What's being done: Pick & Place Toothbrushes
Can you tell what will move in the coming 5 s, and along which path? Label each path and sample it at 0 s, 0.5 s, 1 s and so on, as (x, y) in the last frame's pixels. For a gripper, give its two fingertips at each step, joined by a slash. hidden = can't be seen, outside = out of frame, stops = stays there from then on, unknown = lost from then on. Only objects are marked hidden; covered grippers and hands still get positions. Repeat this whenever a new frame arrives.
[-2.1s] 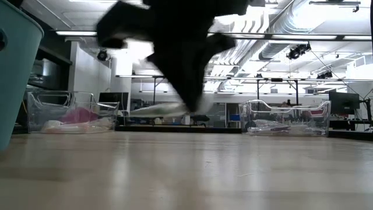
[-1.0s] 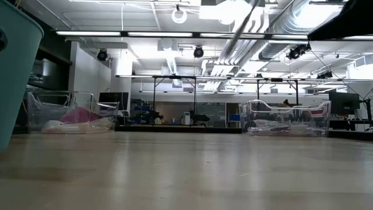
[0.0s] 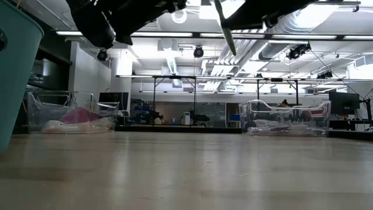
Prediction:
green and white toothbrush: (224, 22) (225, 23) (228, 25) (261, 27) (335, 11) hidden hidden hidden hidden hidden hidden
robot's left gripper: outside outside outside (203, 5)/(201, 4) (199, 12)/(197, 13) (198, 15)/(197, 16) (198, 15)/(197, 16) (198, 16)/(196, 17) (198, 17)/(196, 17) (193, 18)/(191, 19) (177, 29)/(178, 33)
robot's right gripper: (223, 25)/(226, 27) (214, 21)/(215, 25) (216, 27)/(216, 27) (252, 34)/(252, 36) (361, 15)/(359, 18) outside outside outside outside outside (354, 35)/(348, 40)

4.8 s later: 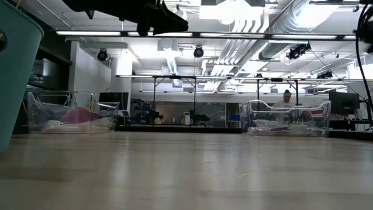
robot's left gripper: (187, 24)/(188, 28) (161, 32)/(162, 35) (152, 44)/(151, 48) (142, 51)/(142, 54) (124, 37)/(121, 38) (112, 27)/(105, 29) (104, 34)/(95, 38) (99, 46)/(90, 49) (97, 46)/(88, 49) (98, 52)/(90, 55) (98, 53)/(90, 55)
robot's right gripper: outside (347, 25)/(341, 31) (344, 5)/(337, 12) outside/(316, 2) outside outside (262, 10)/(261, 17) (258, 33)/(256, 39) (270, 45)/(268, 50) (274, 61)/(273, 63) (281, 70)/(281, 70)

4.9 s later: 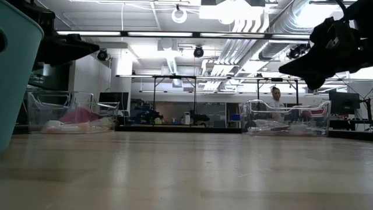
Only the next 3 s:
robot's left gripper: (98, 53)/(90, 55) (101, 57)/(95, 58) (102, 64)/(97, 67) (102, 64)/(97, 67) (102, 63)/(97, 67) (102, 65)/(97, 72) (102, 65)/(97, 72)

